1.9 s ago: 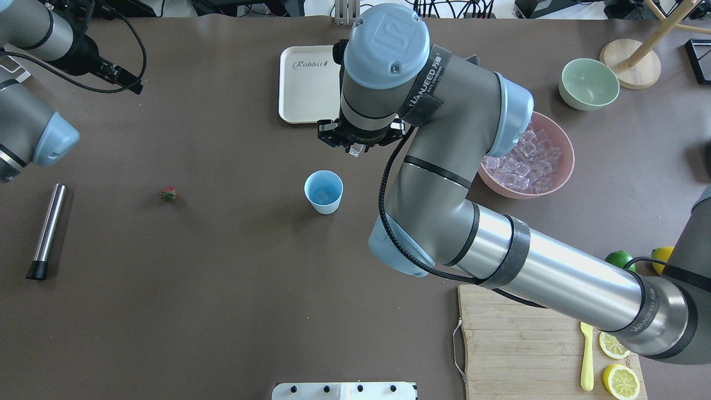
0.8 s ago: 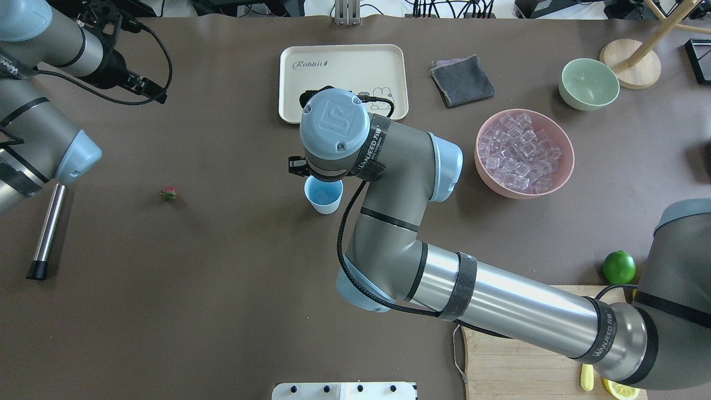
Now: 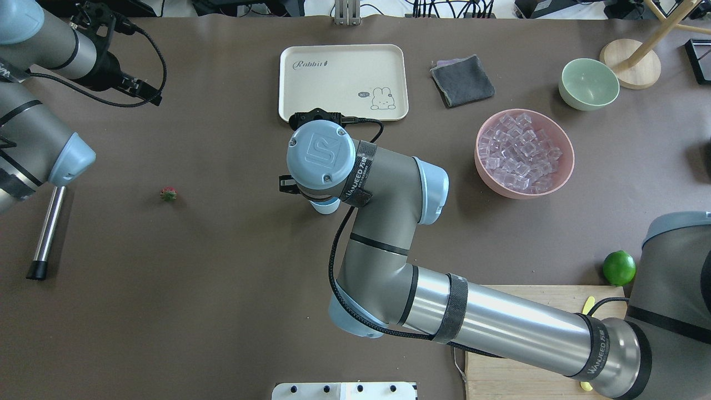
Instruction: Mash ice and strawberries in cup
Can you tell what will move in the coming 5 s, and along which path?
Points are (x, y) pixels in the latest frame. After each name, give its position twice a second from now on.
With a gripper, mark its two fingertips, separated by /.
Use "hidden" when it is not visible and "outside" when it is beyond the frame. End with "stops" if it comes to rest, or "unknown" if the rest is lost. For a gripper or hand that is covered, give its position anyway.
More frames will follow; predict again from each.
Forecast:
robot's left gripper: (122, 85)/(158, 100) (122, 85)/(158, 101) (129, 98)/(166, 110) (135, 141)/(171, 152) (135, 167)/(170, 179) (151, 189)/(185, 201) (154, 190)/(188, 203) (159, 187)/(192, 200) (161, 189)/(189, 199) (162, 188)/(186, 197) (167, 187)/(182, 192)
robot's right gripper: (312, 188)/(326, 187) (302, 184)/(336, 183) (332, 137)/(372, 137) (488, 70)/(525, 62) (626, 86)/(660, 74) (670, 103)/(704, 91) (672, 105)/(706, 92) stops

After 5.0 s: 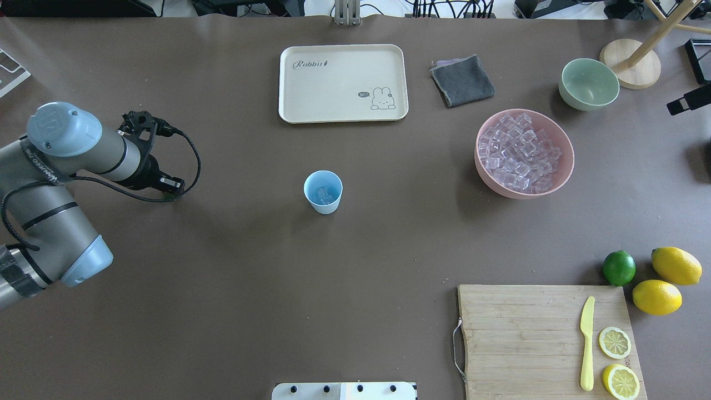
red strawberry: (168, 191) (169, 188) (202, 166) (260, 152) (298, 166) (312, 172) (319, 178) (321, 181) (319, 192) stops
robot's left gripper: (168, 187)/(182, 192) (169, 184)/(182, 187) (198, 160)/(210, 163) (255, 146)/(269, 148) (295, 159)/(309, 160) (308, 166)/(323, 168) (315, 171)/(329, 173) (318, 174)/(332, 176) (310, 173)/(334, 176) (232, 137)/(264, 138) (100, 91)/(133, 92)
robot's right gripper: (671, 109)/(706, 95) (672, 110)/(706, 96) (671, 109)/(705, 95) (672, 111)/(707, 97) (679, 122)/outside outside outside outside outside outside outside

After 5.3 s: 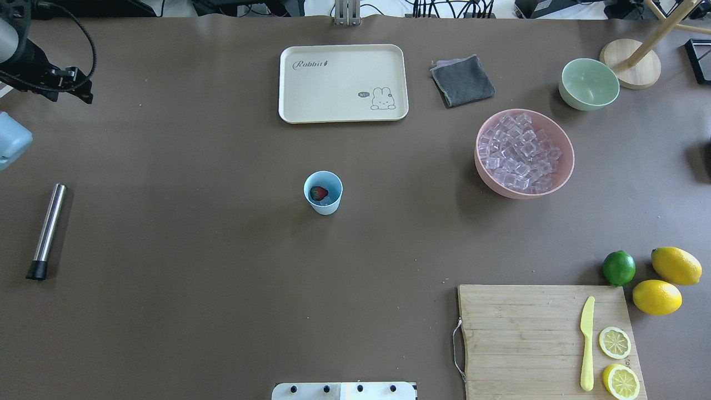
steel muddler with black tip: (48, 231) (48, 231) (48, 231) (48, 231) (48, 231) (48, 231) (48, 231) (49, 231) (54, 220) (68, 190) (112, 125)
robot's left gripper: (57, 97)/(90, 99) (42, 106)/(74, 110) (44, 119)/(76, 123) (38, 148)/(69, 148) (45, 183)/(75, 182) (46, 198)/(75, 198) (46, 206)/(70, 206) (49, 209)/(72, 209) (55, 206)/(68, 206) (63, 168)/(76, 169) (103, 91)/(116, 91)

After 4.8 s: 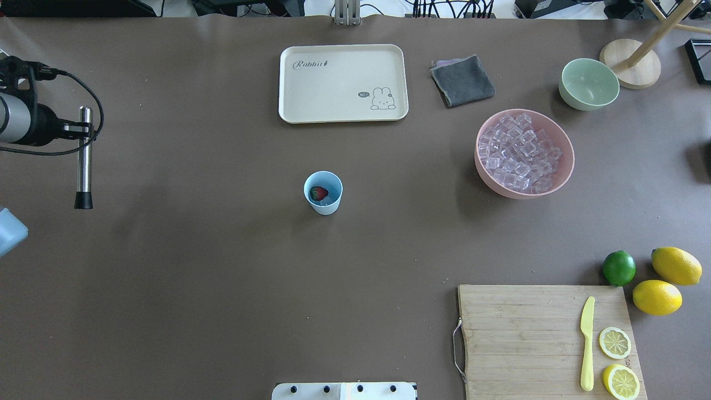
steel muddler with black tip: (84, 158) (142, 89) (193, 76) (244, 69) (283, 111) (309, 139) (312, 145) (316, 151) (319, 146) (320, 134) (320, 144)
robot's left gripper: (83, 129)/(95, 130) (131, 60)/(145, 59) (175, 31)/(189, 30) (232, 45)/(247, 45) (289, 105)/(305, 105) (293, 119)/(308, 119) (299, 120)/(314, 120) (304, 127)/(319, 128) (311, 122)/(325, 123) (311, 107)/(326, 108) (312, 122)/(326, 123)

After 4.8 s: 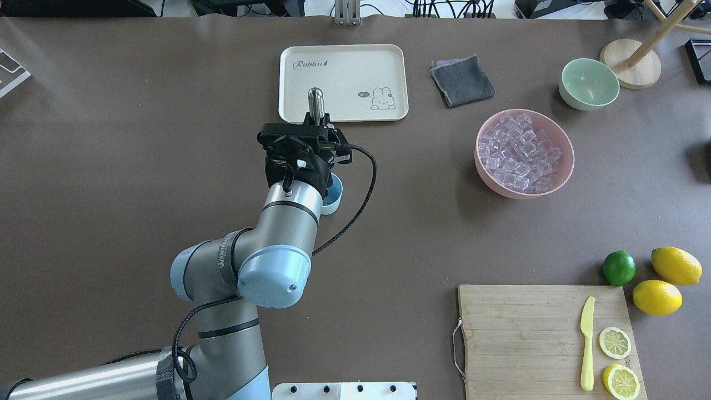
steel muddler with black tip: (320, 140) (320, 149) (286, 107) (249, 59) (147, 92) (52, 161) (63, 162) (74, 164) (79, 168) stops
robot's left gripper: (311, 115)/(326, 116) (311, 126)/(326, 127) (313, 102)/(328, 103) (258, 22)/(273, 23) (132, 52)/(146, 53) (46, 139)/(60, 141) (65, 144)/(77, 147) (75, 136)/(88, 140) (42, 77)/(83, 85) outside/(12, 6) outside

